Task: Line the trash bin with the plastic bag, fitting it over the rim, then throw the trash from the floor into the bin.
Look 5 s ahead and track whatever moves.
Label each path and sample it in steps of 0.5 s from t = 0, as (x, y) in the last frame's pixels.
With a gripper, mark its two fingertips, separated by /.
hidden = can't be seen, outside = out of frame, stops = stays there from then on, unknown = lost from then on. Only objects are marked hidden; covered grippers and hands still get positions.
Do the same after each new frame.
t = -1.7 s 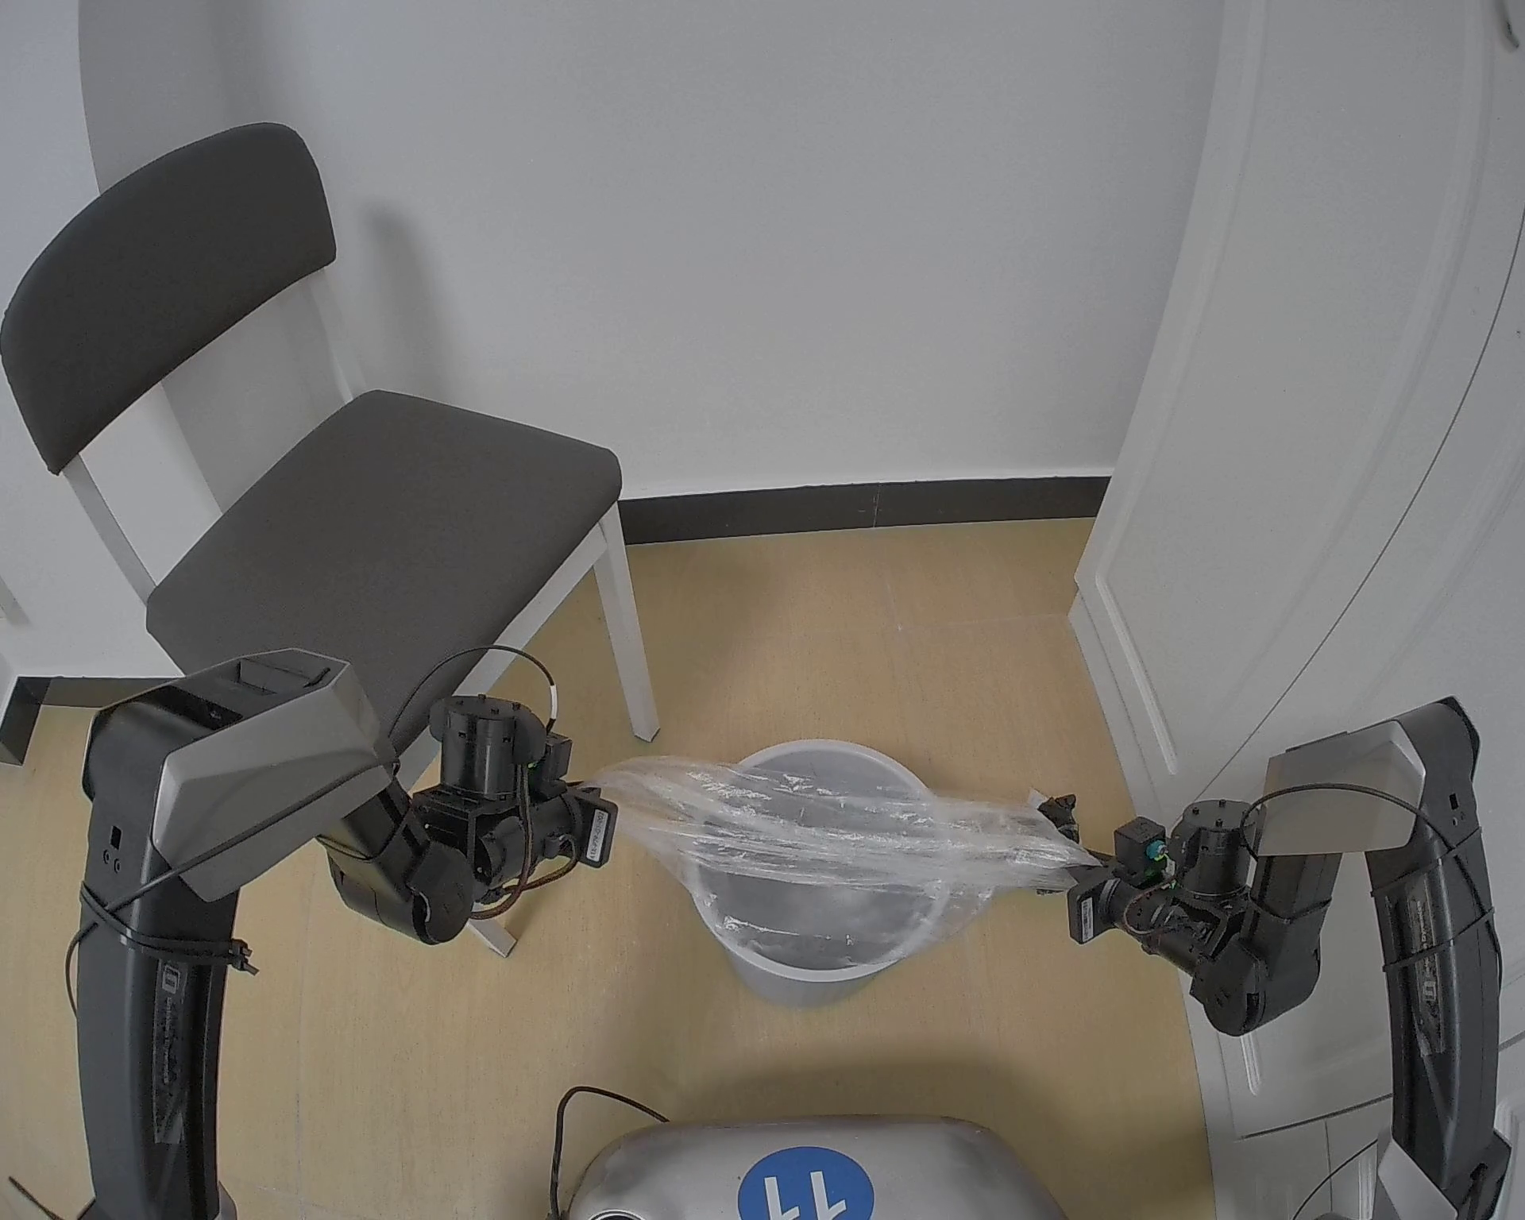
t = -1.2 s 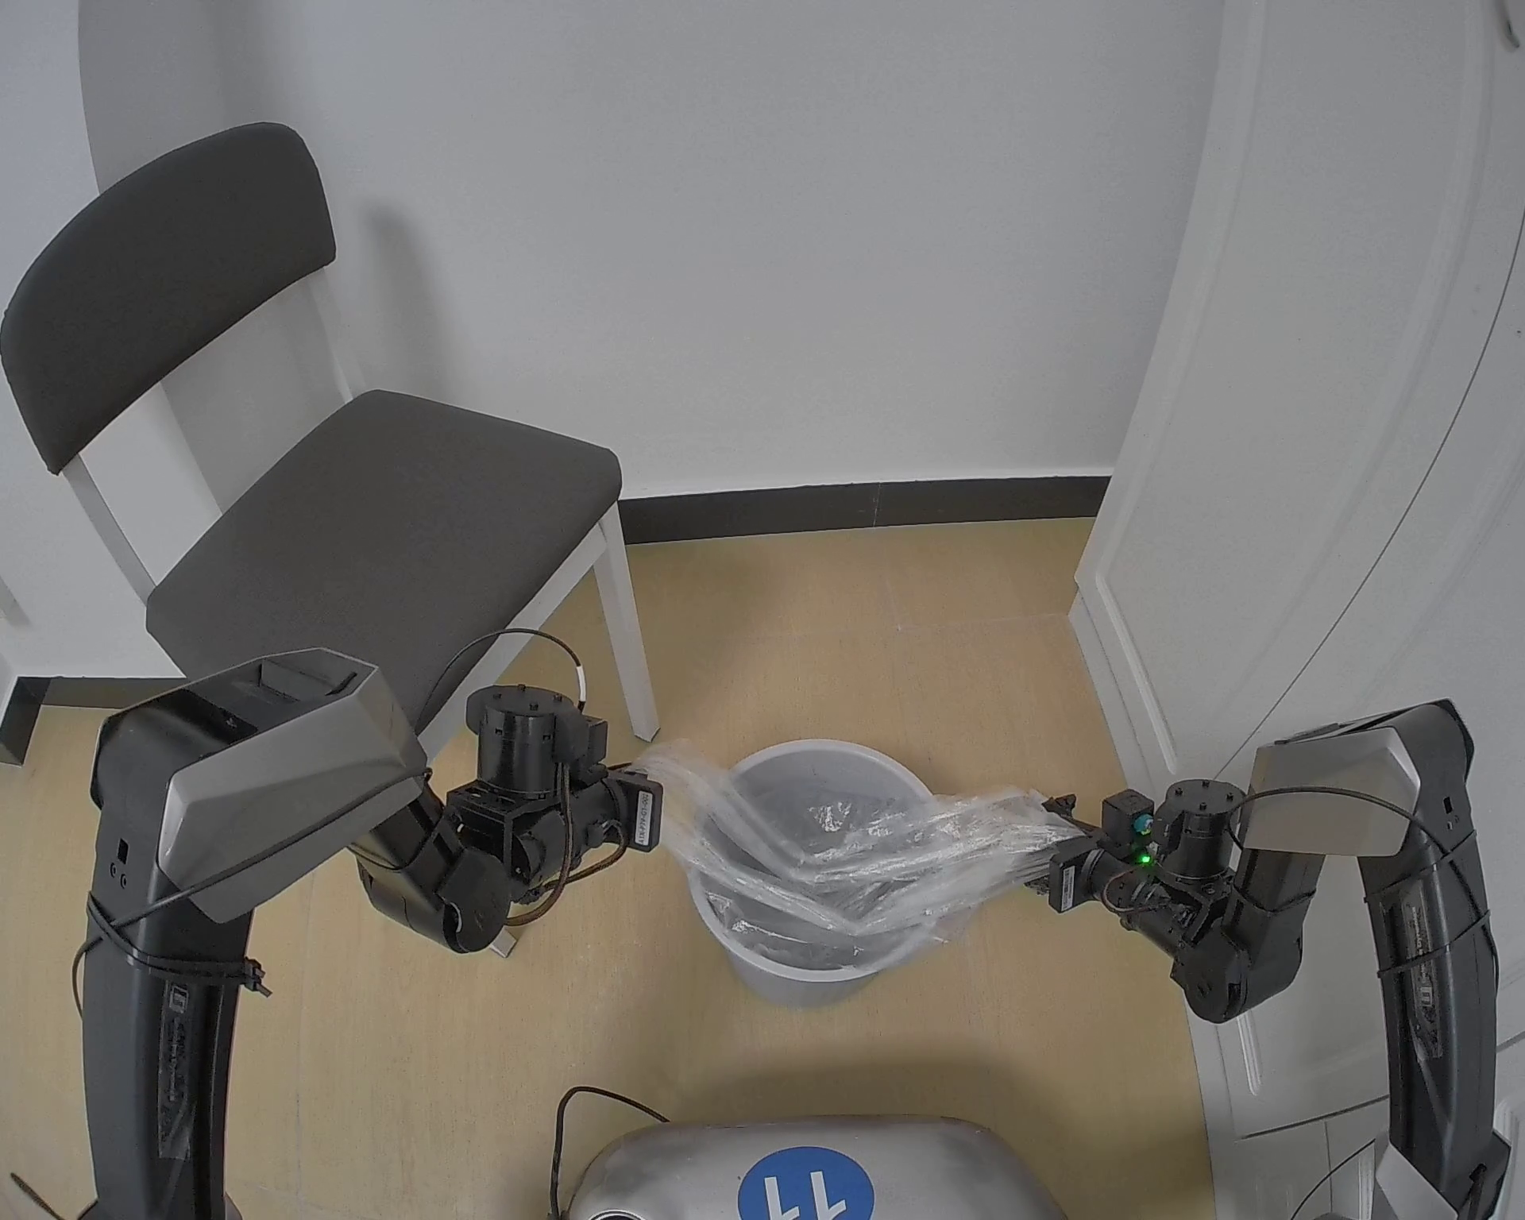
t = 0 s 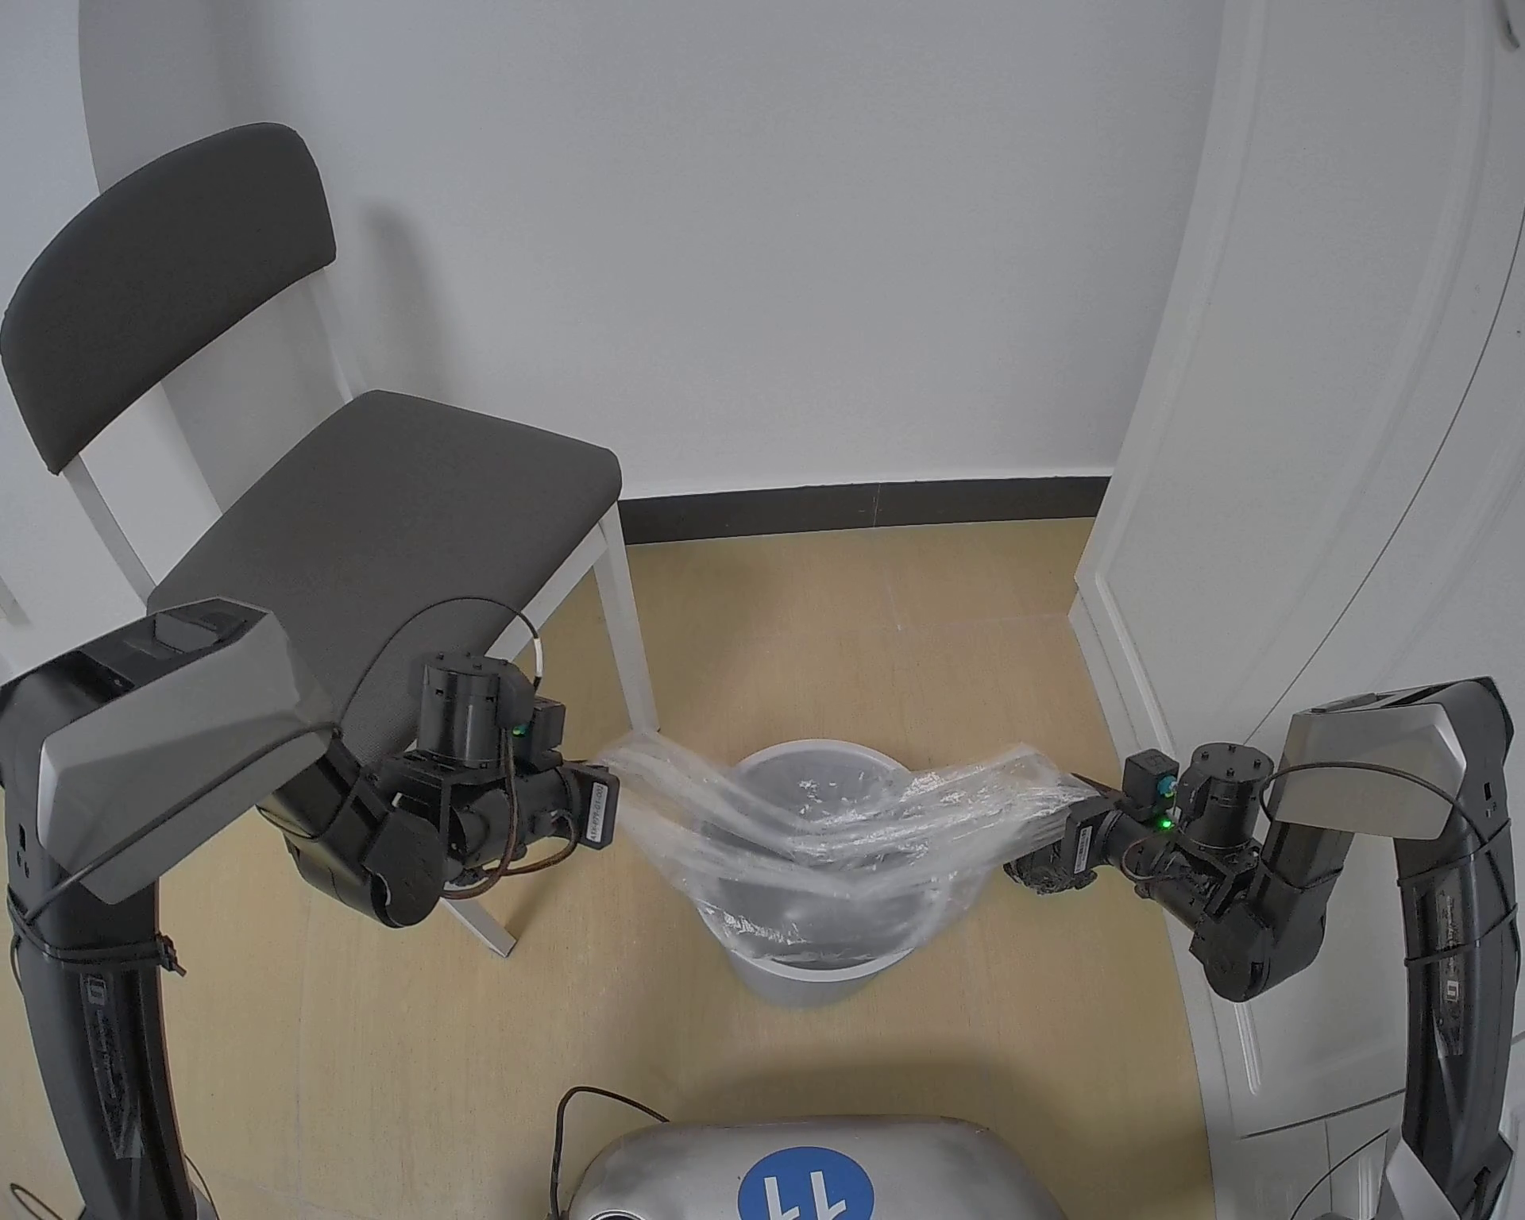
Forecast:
clear plastic bag: (834, 839) (848, 867) (848, 867) (839, 864) (840, 879) (844, 872) (846, 852) (838, 845) (835, 840) (841, 845) (847, 844)
robot's left gripper: (597, 773)/(602, 775) (657, 795)/(662, 797) (699, 799)/(704, 800) (760, 799)/(766, 800) (788, 844)/(794, 846) (760, 814)/(765, 815) (625, 761)/(631, 762) (590, 805)/(595, 807) (579, 801)/(585, 802) (621, 800)/(627, 802) (618, 770)/(624, 772)
robot's right gripper: (1062, 784)/(1066, 782) (1029, 799)/(1033, 798) (1000, 801)/(1005, 800) (930, 795)/(935, 794) (905, 842)/(910, 841) (941, 813)/(945, 813) (1055, 794)/(1060, 792) (1070, 815)/(1074, 813) (1076, 812)/(1081, 811) (1052, 806)/(1057, 805) (1062, 773)/(1067, 772)

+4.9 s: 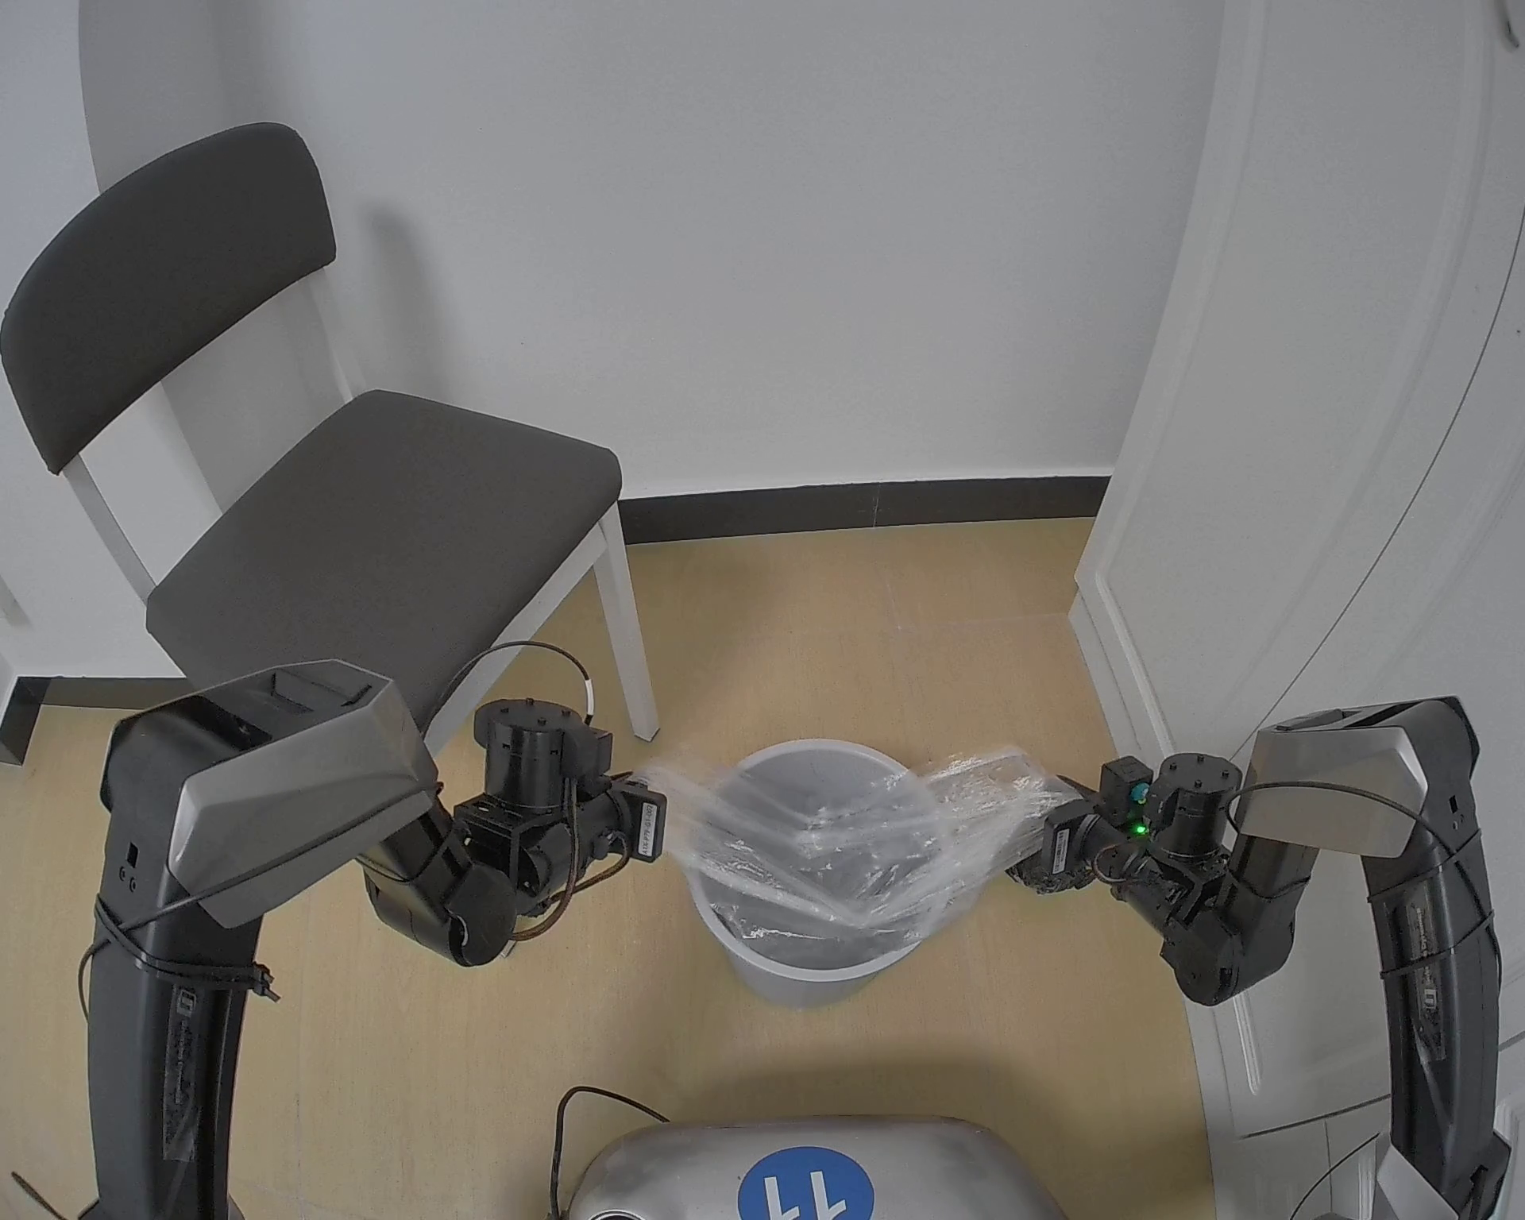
clear plastic bag: (848, 851) (841, 815) (839, 801) (851, 848) (836, 846) (846, 844) (856, 850) (857, 857) stops
robot's left gripper: (633, 782)/(638, 784) (597, 753)/(603, 754) (602, 738)/(607, 738) (631, 777)/(637, 778) (620, 766)/(626, 767) (619, 758)/(624, 759) (581, 753)/(684, 773) (586, 750)/(688, 770) (575, 742)/(677, 760) (575, 745)/(677, 763) (564, 737)/(663, 750)
robot's right gripper: (1051, 785)/(1055, 783) (1075, 752)/(1080, 751) (1073, 741)/(1078, 741) (1044, 782)/(1049, 781) (1034, 794)/(1110, 774) (1055, 796)/(1140, 766) (1054, 779)/(1143, 745) (1021, 916)/(1099, 874) (1016, 1008)/(1075, 939) (1047, 958)/(1098, 900) (1072, 950)/(1119, 899)

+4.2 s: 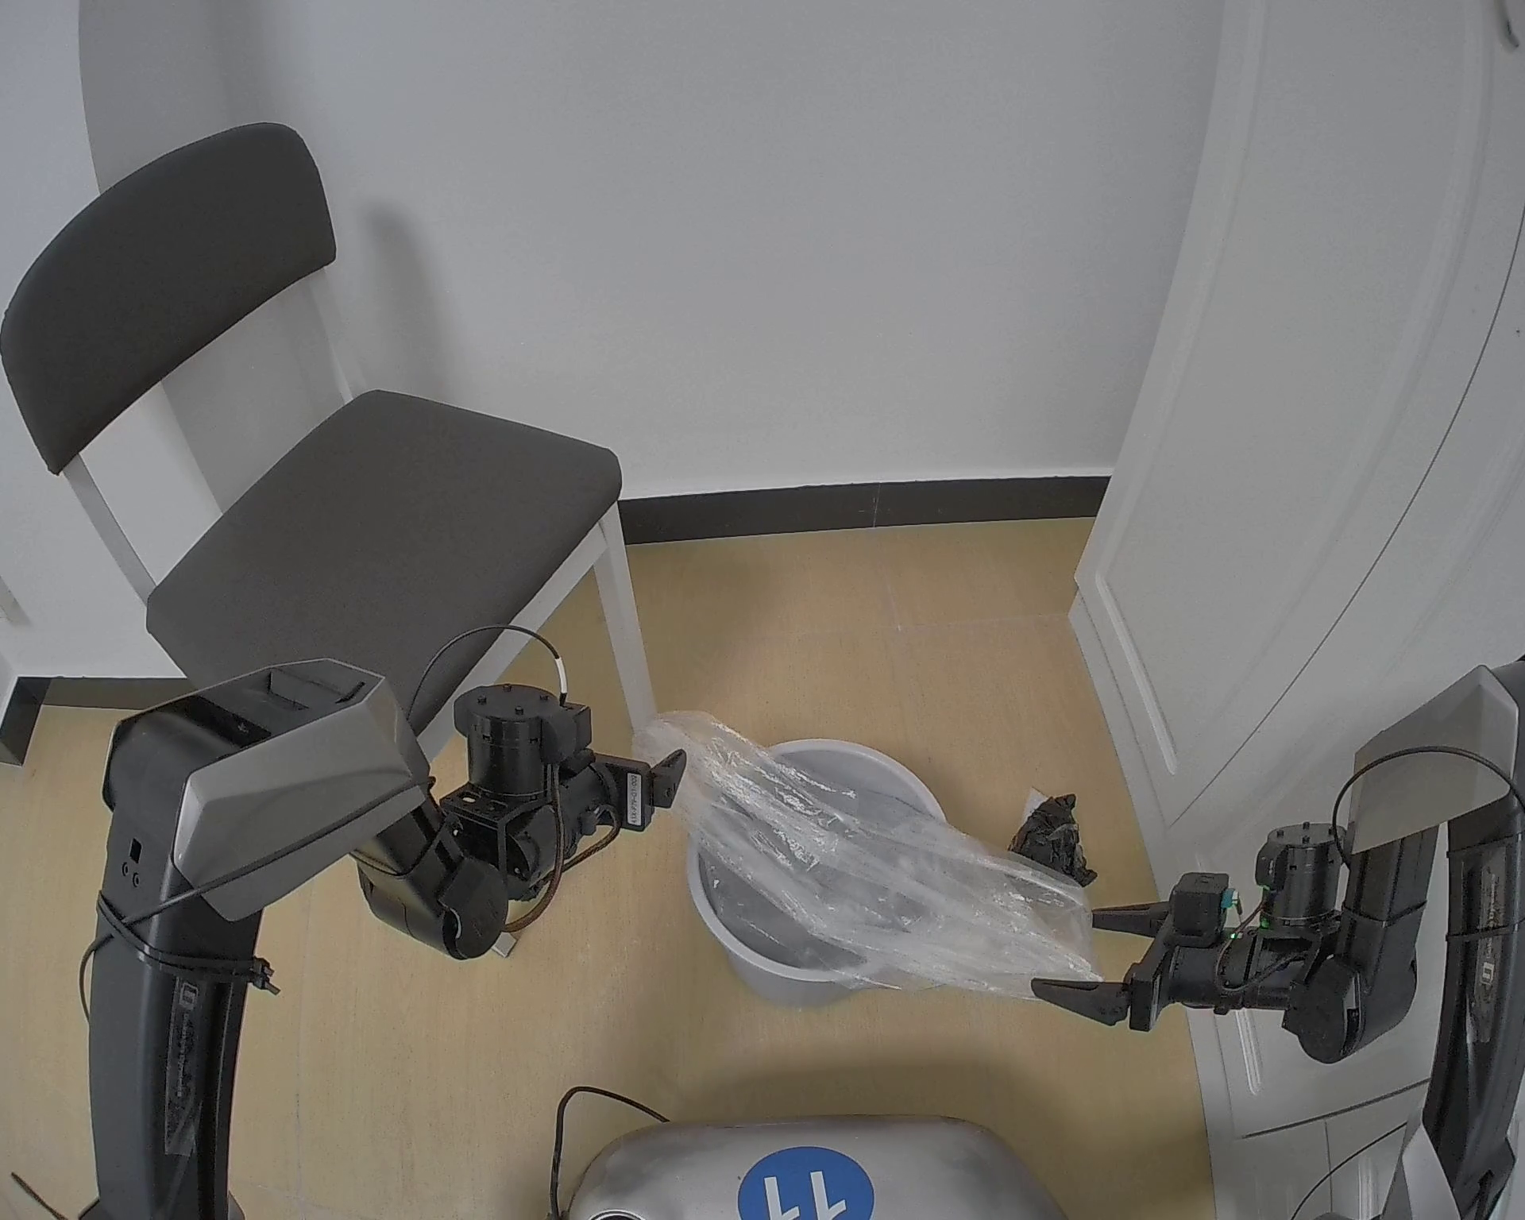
clear plastic bag: (865, 870) (865, 868) (865, 866) (865, 865) (865, 865) (865, 865) (865, 865) (864, 858) (858, 842) (853, 833) (850, 832)
robot's left gripper: (575, 741)/(677, 759) (576, 746)/(676, 764) (551, 736)/(649, 746) (540, 741)/(636, 749) (547, 738)/(645, 747) (552, 739)/(653, 750) (559, 736)/(660, 748) (559, 734)/(660, 747) (558, 731)/(660, 743) stops
robot's right gripper: (1037, 991)/(1088, 925) (1058, 947)/(1109, 895) (1089, 943)/(1134, 893) (1120, 924)/(1158, 875) (1041, 836)/(1118, 791) (857, 816)/(940, 732) (836, 821)/(917, 739) (869, 814)/(908, 771) (891, 746)/(896, 742) (905, 694)/(919, 684) (887, 707)/(975, 655)

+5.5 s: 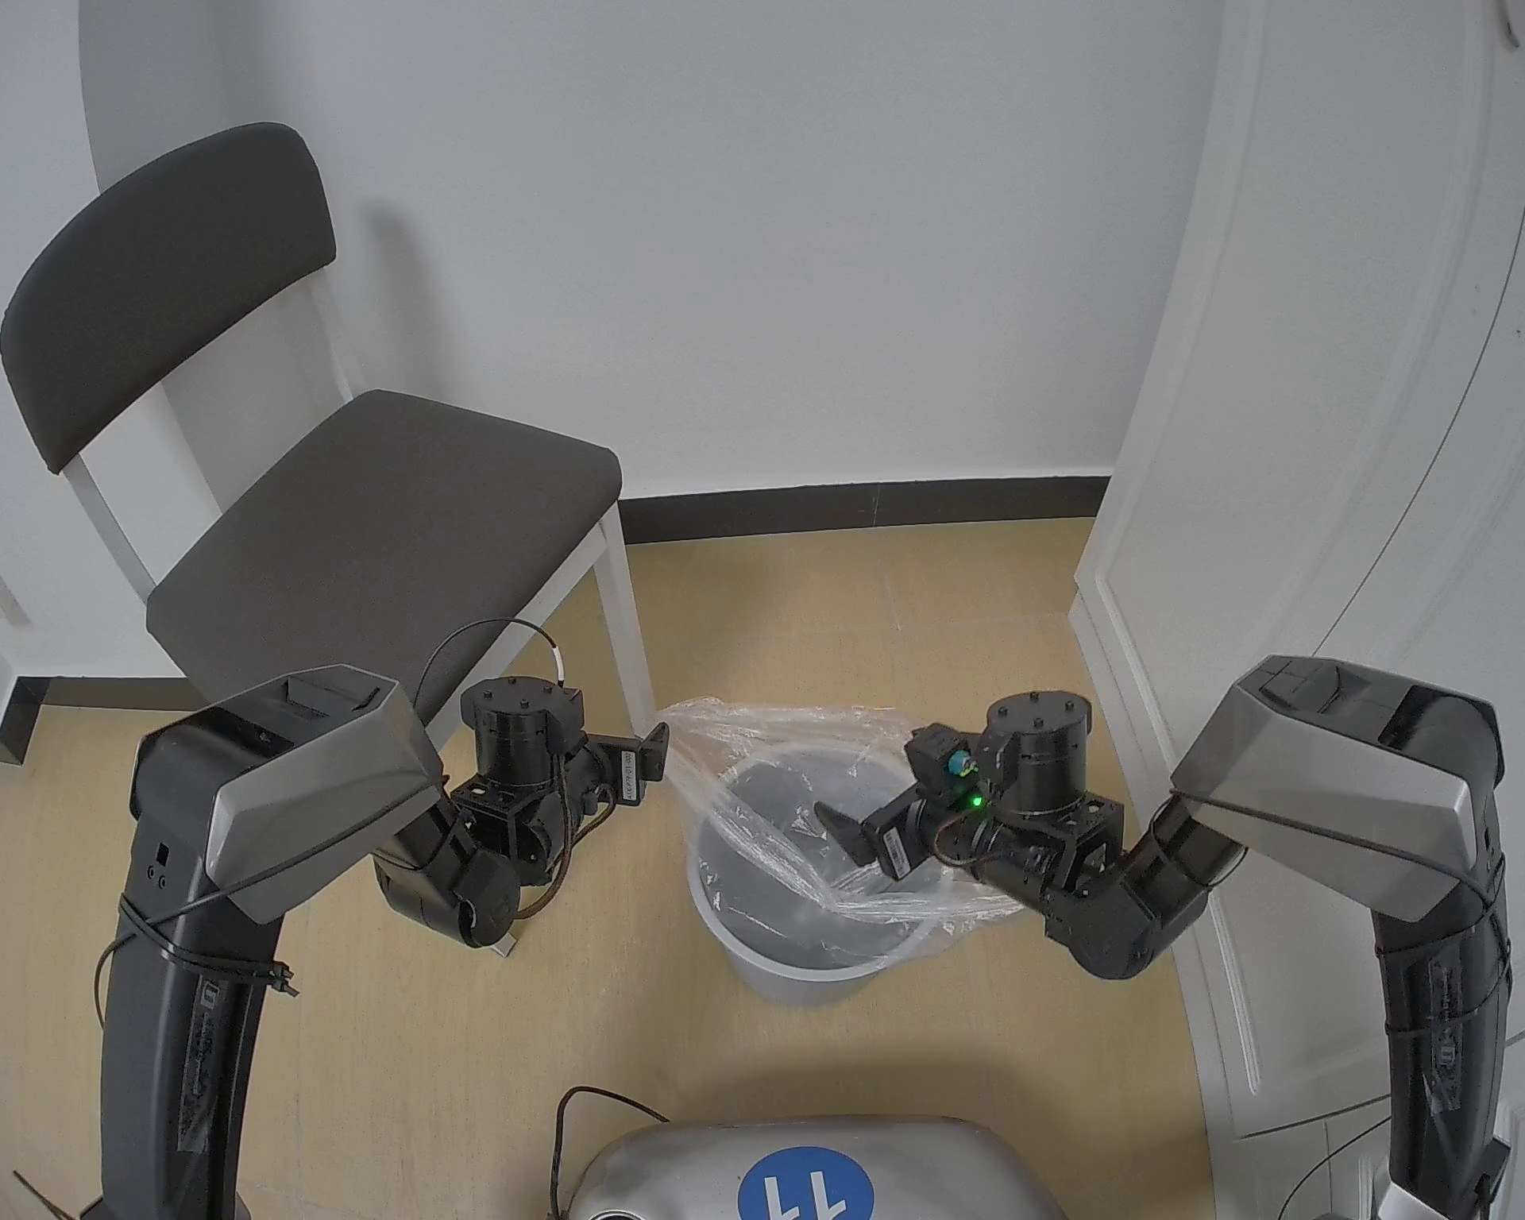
clear plastic bag: (848, 832) (851, 832) (854, 831) (857, 826) (856, 840) (845, 859) (829, 870) (815, 872) (820, 876) (824, 880) (829, 884)
robot's left gripper: (556, 721)/(658, 732) (556, 721)/(658, 732) (556, 721)/(658, 733) (555, 717)/(658, 728) (540, 691)/(645, 700) (536, 676)/(642, 685) (536, 675)/(642, 684) (539, 673)/(646, 682) (543, 677)/(650, 687) (554, 690)/(663, 711) (571, 754)/(681, 785)
robot's right gripper: (826, 806)/(918, 738) (801, 907)/(884, 829) (825, 868)/(844, 850) (856, 796)/(860, 792) (772, 934)/(776, 928) (730, 1015)/(733, 1010) (661, 952)/(665, 948) (631, 936)/(642, 924) (587, 965)/(678, 875) (688, 862)/(805, 770) (898, 751)/(1015, 723)

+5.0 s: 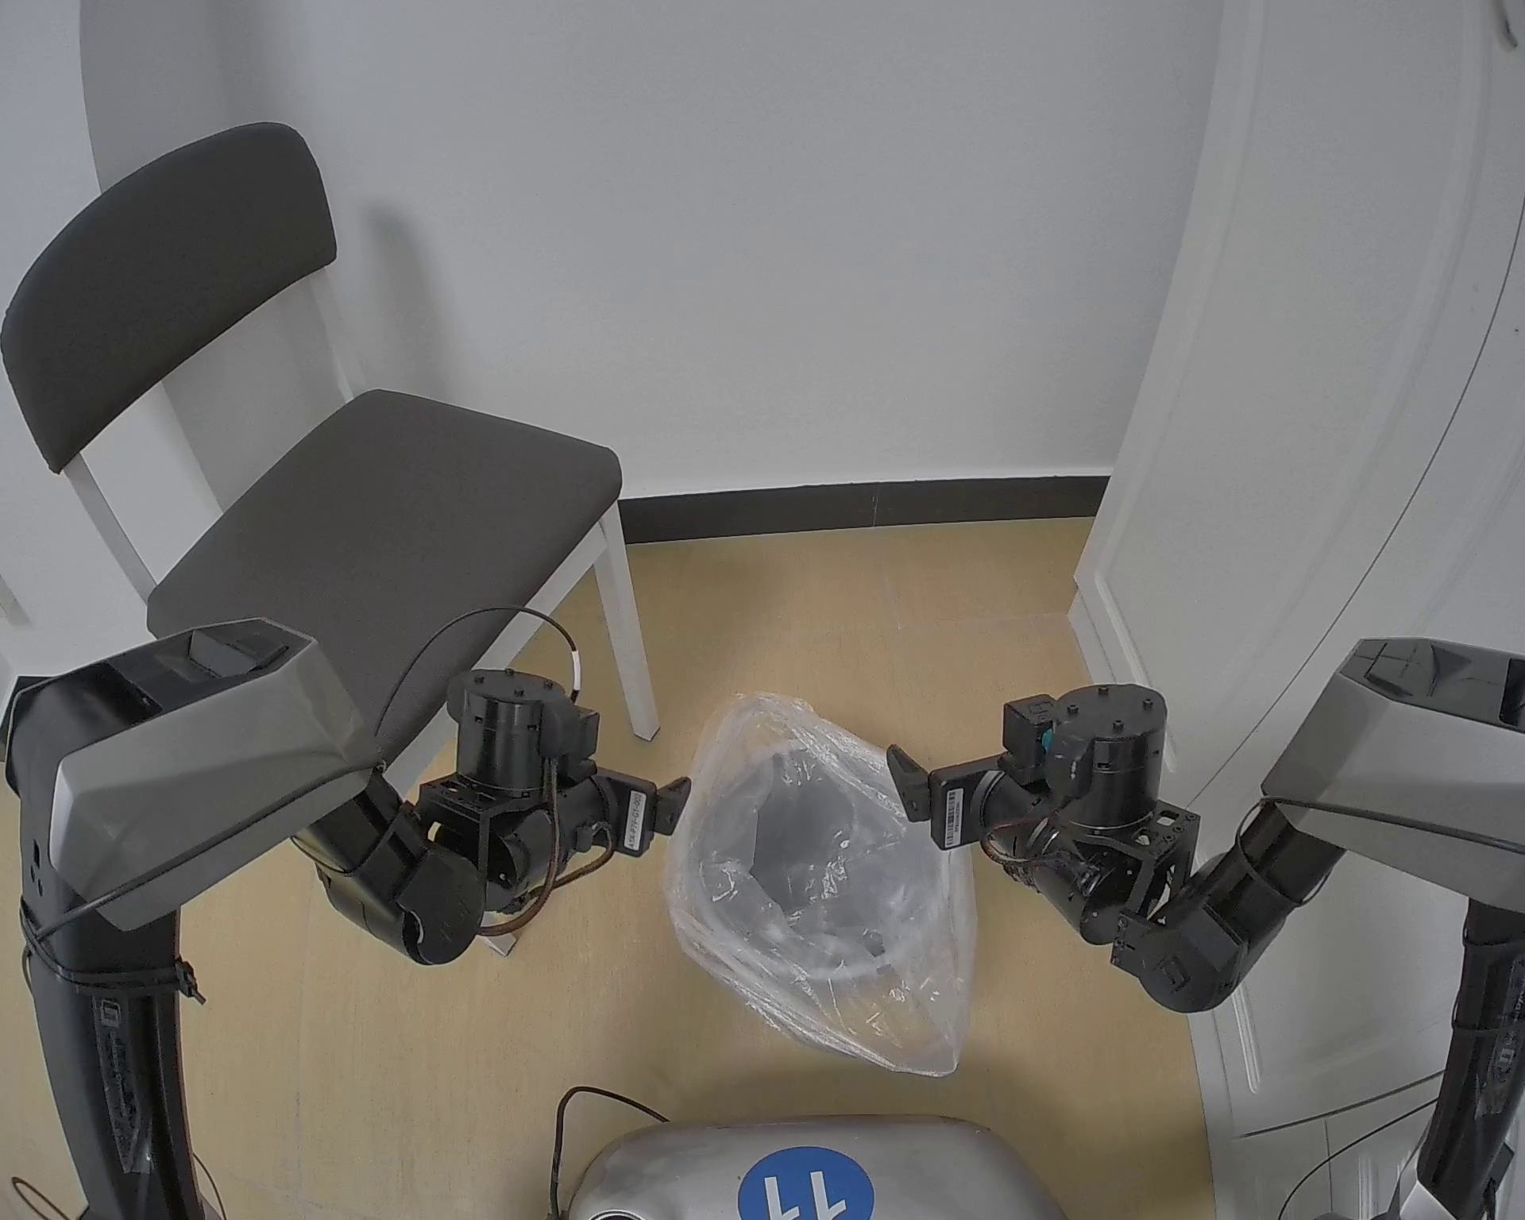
robot's left gripper: (571, 754)/(681, 785) (613, 796)/(730, 792) (617, 824)/(730, 829) (574, 837)/(681, 844) (540, 827)/(643, 835) (543, 831)/(645, 839) (539, 826)/(646, 836) (597, 805)/(709, 816) (622, 805)/(732, 814) (626, 780)/(734, 781) (604, 755)/(706, 747)
robot's right gripper: (898, 751)/(1015, 723) (894, 788)/(997, 801) (920, 796)/(1017, 812) (953, 809)/(1048, 820) (981, 798)/(1071, 813) (976, 821)/(1065, 833) (981, 811)/(1075, 818) (916, 789)/(1015, 788) (878, 793)/(974, 772) (878, 715)/(974, 706) (881, 721)/(975, 715)

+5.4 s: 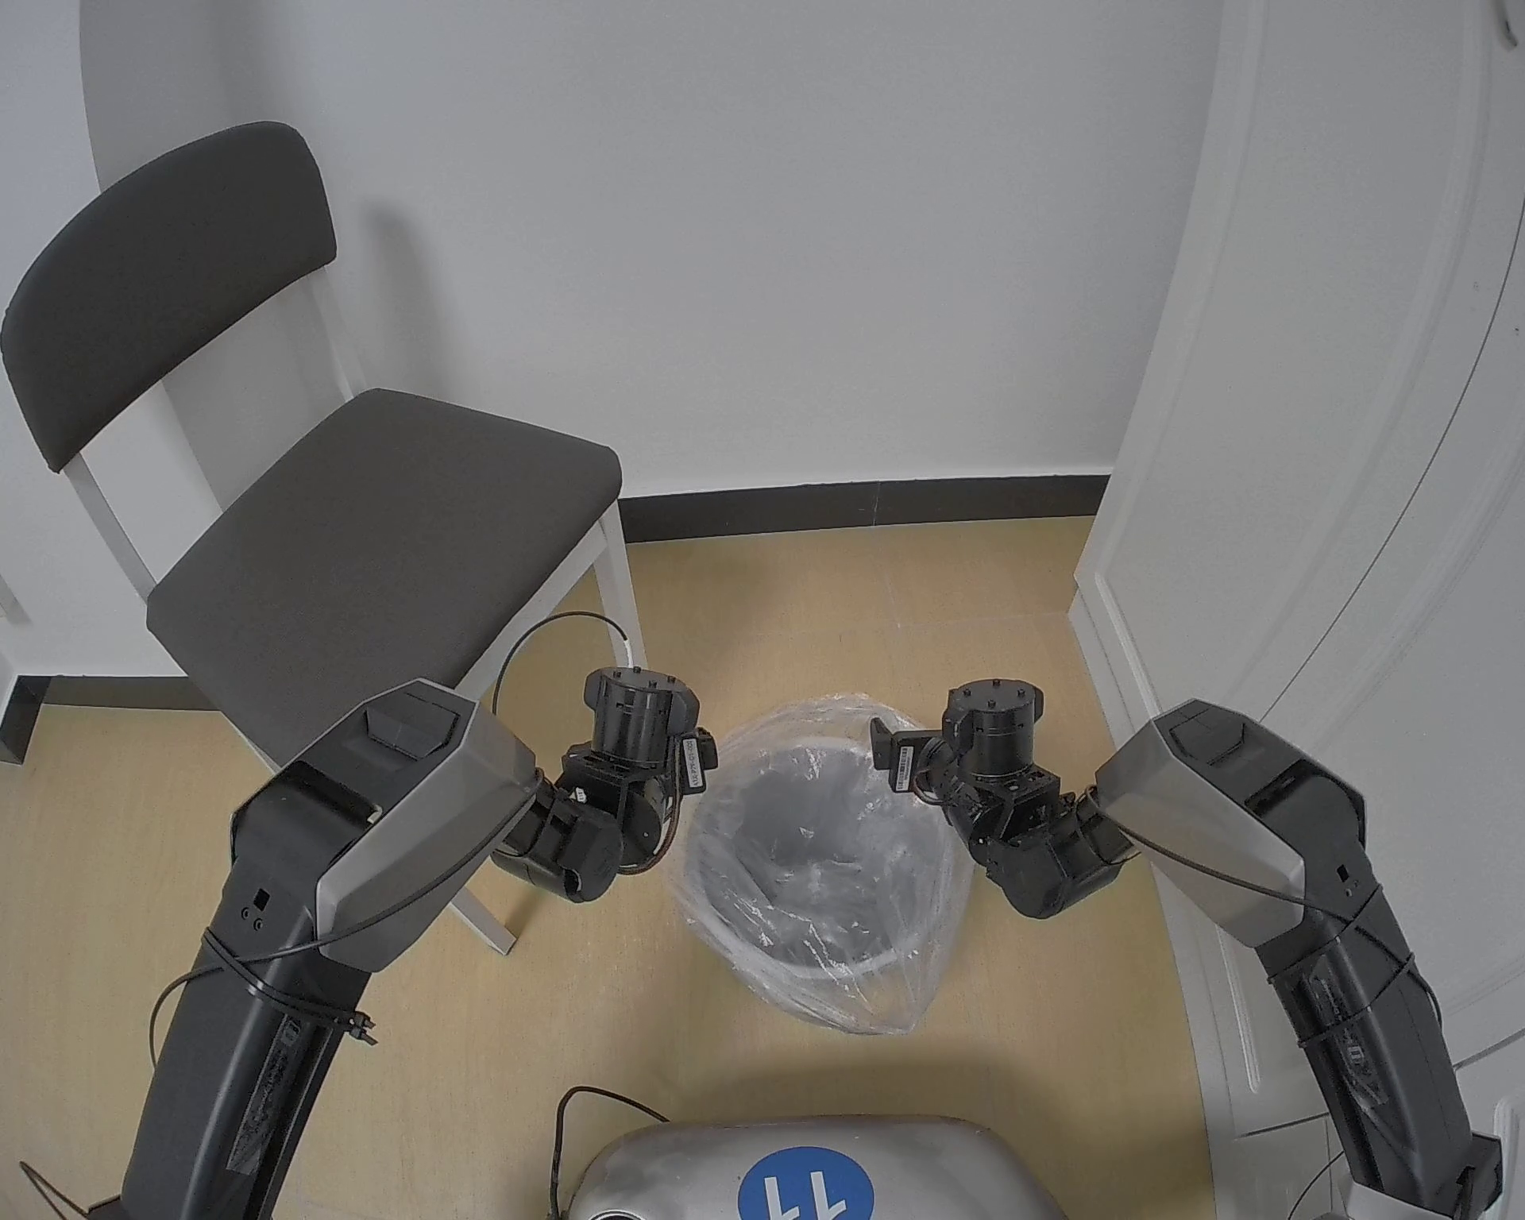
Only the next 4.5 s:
robot's left gripper: (595, 751)/(694, 738) (591, 747)/(695, 735) (599, 770)/(703, 762) (589, 781)/(689, 772) (587, 794)/(684, 784) (579, 809)/(676, 802) (556, 791)/(656, 786) (560, 767)/(666, 765) (579, 763)/(690, 763) (594, 768)/(706, 770)
robot's right gripper: (880, 724)/(974, 720) (911, 742)/(1004, 753) (938, 747)/(1024, 762) (941, 750)/(1024, 766) (947, 758)/(1029, 774) (952, 771)/(1033, 787) (988, 754)/(1076, 761) (933, 869)/(1031, 841) (972, 926)/(1063, 879) (941, 921)/(1032, 885)

